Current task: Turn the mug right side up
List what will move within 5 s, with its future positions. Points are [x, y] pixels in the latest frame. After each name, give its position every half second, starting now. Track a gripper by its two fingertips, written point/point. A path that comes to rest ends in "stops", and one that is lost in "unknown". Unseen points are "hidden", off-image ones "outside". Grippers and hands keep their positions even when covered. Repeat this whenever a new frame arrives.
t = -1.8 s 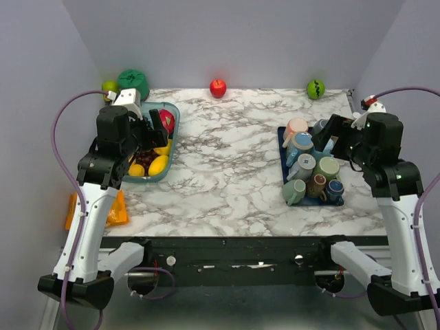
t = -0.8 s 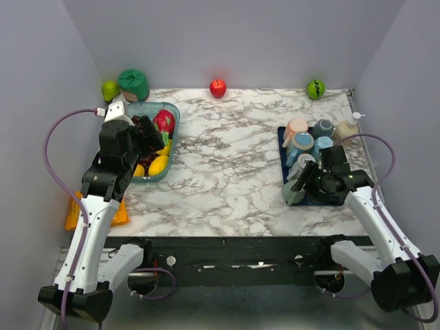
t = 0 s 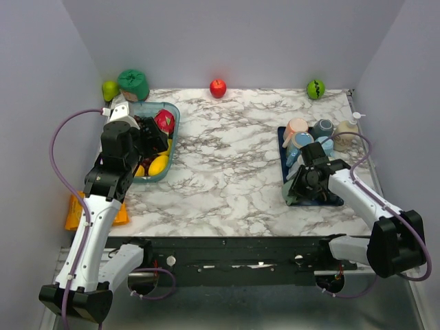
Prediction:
mint green mug: [293, 192] [291, 190] [277, 159] [257, 131] [238, 116] [238, 115] [238, 113] [238, 111] [226, 112] [218, 113] hidden
robot's left gripper: [143, 141]/[166, 135] [143, 142]/[166, 135] [162, 146]/[182, 143] [214, 150]/[220, 153] [233, 142]/[237, 145] [232, 134]/[234, 134] [235, 134]/[235, 134] [235, 132]/[235, 132] [232, 133]/[232, 133] [207, 136]/[207, 136] [196, 139]/[196, 139]
robot's right gripper: [290, 195]/[297, 198] [292, 197]/[292, 197] [284, 170]/[284, 170] [257, 147]/[257, 147] [240, 133]/[240, 133] [236, 135]/[236, 135] [236, 134]/[236, 134] [237, 133]/[237, 133] [233, 146]/[240, 149] [252, 159]/[271, 167] [267, 163]/[288, 170]

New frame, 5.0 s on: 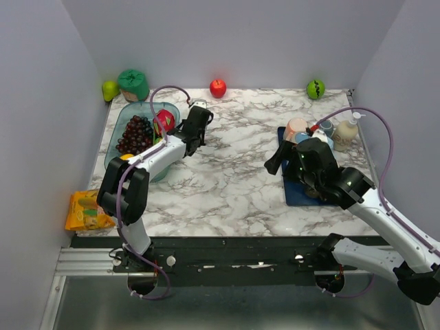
pale grey footed mug: hidden hidden hidden hidden [301, 170] [301, 170] [301, 170] [301, 170] [301, 170] [302, 168] [299, 153]
robot's left gripper: [195, 139]/[195, 139] [193, 139]/[194, 139] [187, 137]/[200, 138] [187, 125]/[205, 125] [186, 135]/[206, 136] [185, 139]/[206, 141] [187, 141]/[207, 142] [186, 142]/[207, 143] [186, 142]/[207, 143] [188, 143]/[208, 145] [197, 144]/[215, 148]
robot's right gripper: [267, 164]/[289, 170] [270, 169]/[293, 175] [275, 177]/[299, 182] [281, 177]/[304, 185] [283, 169]/[300, 180] [288, 168]/[302, 177] [294, 173]/[299, 177] [294, 174]/[299, 177] [296, 175]/[298, 176] [299, 174]/[299, 174] [300, 162]/[300, 162]

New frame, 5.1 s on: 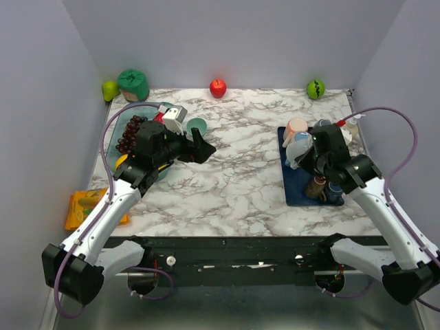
pale grey footed mug: [298, 151] [284, 124] [272, 107] [273, 104] [275, 98] [278, 95] [278, 96] [265, 104] [244, 111] [227, 121] [219, 124]
robot's left gripper: [198, 144]/[216, 148] [224, 142]/[236, 148] [251, 132]/[255, 136] [259, 127]/[261, 126] [266, 120]/[268, 120] [269, 117]/[270, 117] [268, 117]/[268, 117] [260, 123]/[260, 123] [237, 124]/[237, 124] [223, 132]/[223, 132] [215, 134]/[215, 134]
robot's right gripper: [300, 161]/[300, 161] [281, 138]/[281, 138] [270, 124]/[270, 124] [271, 122]/[271, 122] [270, 118]/[270, 118] [270, 116]/[270, 116] [270, 117]/[270, 117] [266, 126]/[270, 129] [276, 146]/[294, 157] [283, 156]/[305, 166] [279, 159]/[301, 168]

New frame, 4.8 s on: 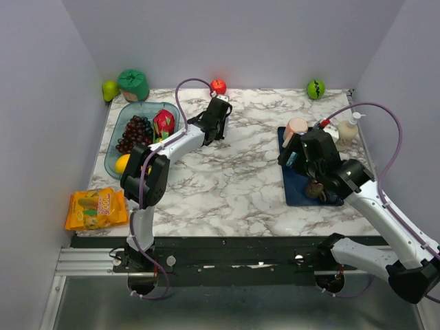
blue butterfly mug: [299, 147] hidden hidden [299, 147] [299, 147] [299, 147] [299, 149] [294, 141] [285, 114] [275, 95] [272, 91]
robot's left gripper: [216, 133]/[216, 133] [213, 132]/[220, 133] [207, 118]/[223, 120] [202, 124]/[224, 128] [195, 123]/[217, 127] [190, 128]/[213, 133] [190, 128]/[213, 133] [199, 130]/[220, 135] [214, 132]/[231, 137] [240, 121]/[248, 125] [260, 109]/[262, 112]
robot's right gripper: [281, 157]/[303, 166] [277, 161]/[299, 169] [277, 158]/[300, 167] [282, 155]/[302, 162] [284, 153]/[297, 157] [287, 156]/[295, 159] [292, 159]/[296, 161] [293, 152]/[297, 154] [283, 128]/[286, 130] [276, 111]/[277, 112] [271, 112]/[272, 112]

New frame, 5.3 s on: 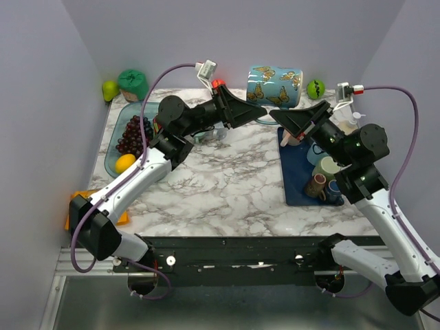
blue butterfly mug: [274, 89] [276, 92] [276, 101] [254, 109] [249, 116] [243, 121] [243, 121] hidden [243, 121] stops
robot's left gripper: [265, 109]/[266, 109] [267, 106]/[268, 107] [264, 114]/[266, 114] [245, 120]/[249, 121] [241, 124]/[245, 126] [238, 128]/[242, 129] [237, 129]/[243, 131] [229, 127]/[245, 131] [208, 122]/[232, 126] [195, 124]/[218, 128] [192, 125]/[215, 127]
robot's right gripper: [270, 112]/[271, 112] [267, 115]/[268, 115] [266, 126]/[271, 128] [285, 143]/[299, 156] [294, 159]/[314, 172] [295, 165]/[317, 177] [293, 166]/[315, 178] [283, 156]/[304, 167] [272, 138]/[291, 146] [286, 134]/[297, 139] [289, 137]/[291, 138]

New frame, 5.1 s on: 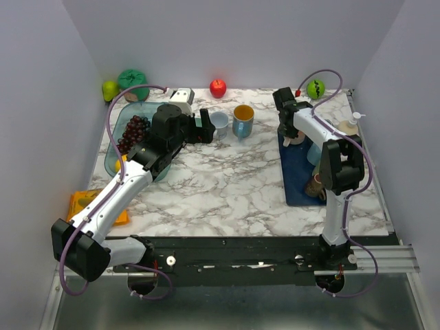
peach pink mug: [295, 131] [293, 135] [284, 128] [276, 131] [248, 156] [220, 179] [219, 178] [216, 177] [217, 174] stops
robot's left gripper: [192, 125]/[214, 127] [194, 129]/[216, 132] [208, 132]/[227, 135] [233, 134]/[245, 138] [237, 147]/[249, 148] [213, 169]/[231, 172] [194, 177]/[214, 180] [175, 156]/[198, 156] [166, 150]/[190, 150] stops
robot's right gripper: [289, 136]/[291, 137] [288, 138]/[291, 138] [290, 129]/[292, 130] [277, 125]/[278, 126] [263, 132]/[263, 132] [260, 151]/[260, 151] [242, 170]/[251, 172] [216, 184]/[234, 178] [209, 182]/[228, 175] [217, 178]/[227, 174] [223, 174]/[225, 173]

